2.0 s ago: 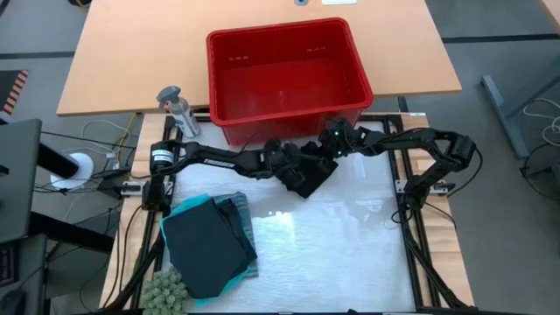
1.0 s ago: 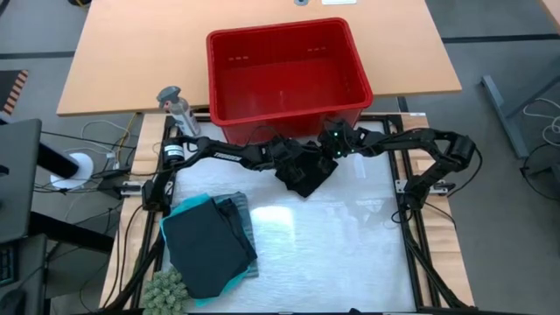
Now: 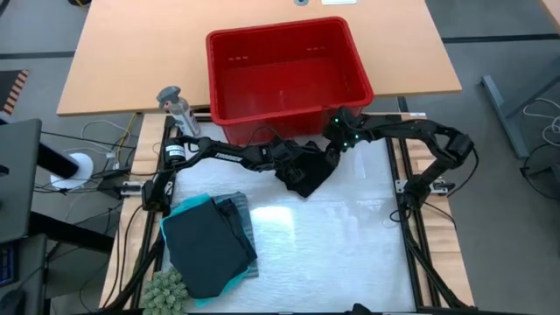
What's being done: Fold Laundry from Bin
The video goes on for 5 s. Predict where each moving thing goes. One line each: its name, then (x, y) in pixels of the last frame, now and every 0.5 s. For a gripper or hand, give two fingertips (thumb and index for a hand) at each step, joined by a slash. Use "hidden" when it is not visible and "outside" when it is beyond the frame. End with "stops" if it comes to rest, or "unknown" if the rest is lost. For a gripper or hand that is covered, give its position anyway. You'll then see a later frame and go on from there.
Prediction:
small black folded cloth: (307, 169) (297, 172) (296, 174) (299, 175) (303, 175) (303, 176) (302, 176) (294, 176) (274, 187) (241, 209) (220, 224)
left gripper: (296, 181)/(302, 177) (295, 183)/(301, 179) (292, 186)/(300, 177) (291, 198)/(304, 177) (292, 193)/(301, 175) (298, 189)/(303, 179) (301, 186)/(303, 182) (291, 186)/(293, 182) (267, 198)/(268, 193) (231, 221)/(230, 216) (206, 239)/(205, 234)
right gripper: (327, 161)/(334, 165) (313, 167)/(319, 171) (311, 166)/(317, 170) (311, 166)/(317, 170) (313, 166)/(318, 171) (313, 167)/(318, 171) (313, 167)/(317, 171) (310, 169)/(315, 173) (295, 183)/(300, 187) (265, 209)/(271, 213) (244, 223)/(249, 227)

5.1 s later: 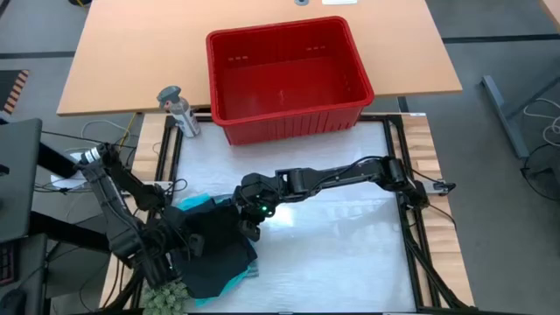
left gripper: (201, 242)/(200, 238) (199, 248)/(197, 243) (196, 252)/(194, 245) (195, 253)/(192, 242) (203, 250)/(195, 234) (210, 252)/(198, 236) (210, 260)/(199, 248) (207, 244)/(197, 230) (206, 250)/(194, 236) stops
right gripper: (240, 226)/(245, 230) (236, 231)/(241, 235) (235, 229)/(241, 234) (236, 228)/(243, 234) (238, 232)/(247, 239) (242, 232)/(252, 240) (249, 231)/(263, 237) (242, 220)/(257, 231) (226, 227)/(240, 233) stops

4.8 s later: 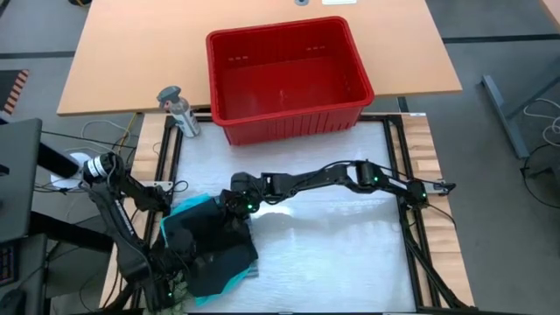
small black folded cloth: (213, 233) (213, 232) (214, 231) (215, 231) (215, 230) (215, 230) (215, 230) (216, 230) (223, 228) (249, 215) (283, 189)
dark grey folded garment: (208, 247) (208, 247) (208, 247) (208, 247) (208, 247) (208, 247) (208, 247) (209, 247) (217, 244) (243, 232) (275, 203)
teal folded garment: (205, 249) (205, 249) (205, 249) (205, 249) (205, 249) (205, 249) (205, 249) (206, 249) (213, 247) (238, 236) (269, 209)
grey striped folded garment: (220, 238) (220, 238) (220, 238) (220, 238) (220, 238) (220, 238) (220, 238) (220, 239) (223, 238) (245, 227) (276, 202)
left gripper: (210, 260)/(198, 247) (201, 246)/(198, 236) (204, 243)/(201, 235) (207, 240)/(204, 234) (208, 238)/(206, 233) (208, 238)/(206, 233) (208, 238)/(206, 233) (209, 237)/(206, 232) (212, 232)/(209, 226) (220, 226)/(217, 219) (232, 218)/(230, 211)
right gripper: (225, 225)/(239, 231) (227, 227)/(238, 232) (228, 218)/(242, 224) (229, 210)/(247, 216) (243, 200)/(259, 207) (247, 208)/(259, 216) (236, 215)/(248, 225) (233, 217)/(242, 226) (239, 221)/(244, 226) (259, 212)/(265, 216) (285, 185)/(290, 189)

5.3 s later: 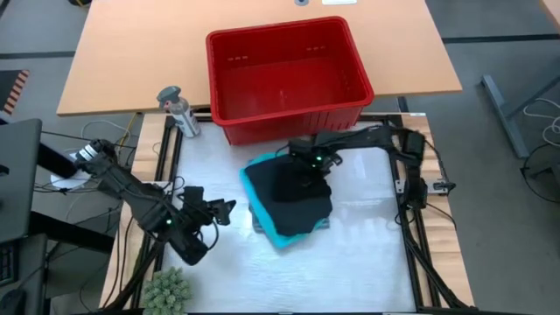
small black folded cloth: (299, 180) (294, 182) (294, 182) (294, 182) (293, 183) (294, 183) (292, 184) (289, 185) (287, 186) (293, 175) (302, 162)
dark grey folded garment: (290, 194) (286, 195) (286, 195) (287, 195) (288, 196) (288, 197) (287, 199) (285, 200) (283, 201) (289, 190) (297, 175)
teal folded garment: (283, 199) (280, 199) (281, 199) (281, 199) (282, 201) (283, 202) (282, 204) (280, 205) (279, 206) (284, 196) (292, 182)
grey striped folded garment: (289, 192) (286, 193) (286, 193) (286, 193) (286, 194) (285, 195) (285, 197) (283, 198) (282, 200) (287, 189) (294, 174)
left gripper: (235, 207)/(234, 201) (254, 200)/(252, 192) (254, 193)/(252, 185) (254, 185)/(252, 178) (254, 188)/(250, 174) (252, 196)/(246, 176) (253, 197)/(247, 180) (256, 196)/(252, 185) (258, 195)/(256, 189) (265, 183)/(264, 178) (274, 168)/(272, 163)
right gripper: (304, 182)/(309, 185) (304, 173)/(312, 179) (306, 166)/(313, 173) (307, 158)/(315, 168) (313, 158)/(318, 172) (315, 160)/(318, 174) (311, 163)/(314, 175) (306, 167)/(308, 176) (300, 171)/(303, 177) (304, 160)/(307, 165) (311, 145)/(313, 150)

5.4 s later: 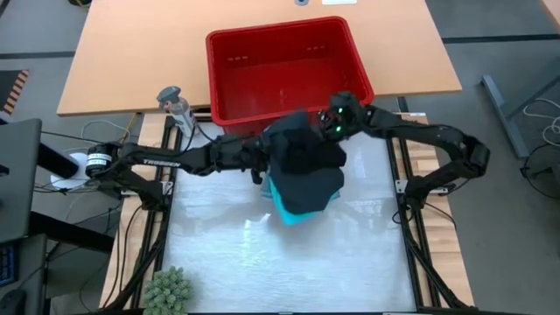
small black folded cloth: (310, 151) (307, 116) (290, 81) (283, 119) (276, 158) (275, 167) stops
dark grey folded garment: (303, 164) (299, 125) (283, 81) stops
teal folded garment: (297, 171) (294, 131) (279, 86) (277, 84) (274, 82) stops
grey striped folded garment: (299, 163) (296, 126) (284, 86) (281, 84) (277, 83) stops
left gripper: (280, 156)/(279, 151) (273, 121)/(272, 115) (255, 84)/(253, 79) (258, 76)/(256, 71) (261, 68)/(260, 63) (264, 66)/(262, 60) (260, 69)/(257, 58) (258, 70)/(254, 57) (258, 70)/(254, 58) (256, 70)/(253, 58) (249, 62)/(247, 51)
right gripper: (316, 133)/(318, 138) (316, 98)/(319, 103) (305, 60)/(307, 66) (301, 61)/(303, 66) (297, 62)/(298, 67) (298, 58)/(301, 67) (301, 50)/(305, 66) (306, 45)/(308, 60) (312, 43)/(315, 56) (318, 46)/(323, 59) (325, 46)/(330, 58)
hand on the left: outside outside outside outside (256, 238)/(248, 236) (256, 240)/(246, 238) (250, 239)/(236, 237) (248, 241)/(230, 237) (248, 244)/(225, 238) (243, 247)/(218, 241) (234, 255)/(208, 251)
hand on the right: outside outside outside outside (312, 242)/(325, 238) (316, 234)/(330, 231) (320, 229)/(336, 227) (327, 235)/(346, 232) (338, 247)/(360, 242) (351, 262)/(374, 254) (364, 272)/(386, 264)

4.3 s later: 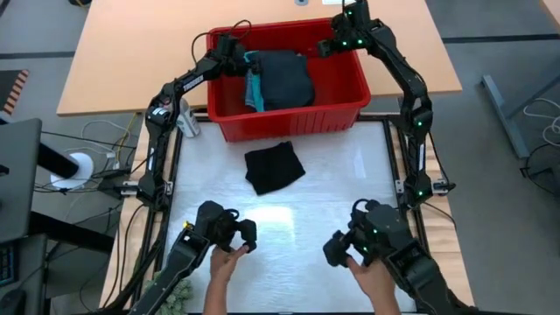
left gripper: (258, 71)/(255, 59) (252, 69)/(249, 58) (245, 52)/(244, 41) (238, 92)/(243, 82) (222, 132)/(231, 123) (213, 148)/(218, 144) (235, 163)/(237, 154) (251, 173)/(251, 160) (257, 177)/(256, 164) (260, 175)/(259, 164) (263, 174)/(262, 164)
right gripper: (317, 45)/(321, 57) (321, 49)/(326, 61) (331, 41)/(336, 54) (338, 64)/(345, 74) (334, 100)/(344, 107) (335, 112)/(347, 119) (322, 131)/(325, 140) (304, 149)/(305, 159) (292, 156)/(297, 167) (290, 159)/(295, 169) (288, 162)/(293, 171)
hand on the left: (247, 247)/(222, 239) (238, 247)/(213, 243) (228, 269)/(200, 262) outside outside outside outside outside outside outside outside
hand on the right: (348, 259)/(371, 251) (356, 267)/(379, 259) (375, 279)/(398, 272) outside outside outside outside outside outside outside outside

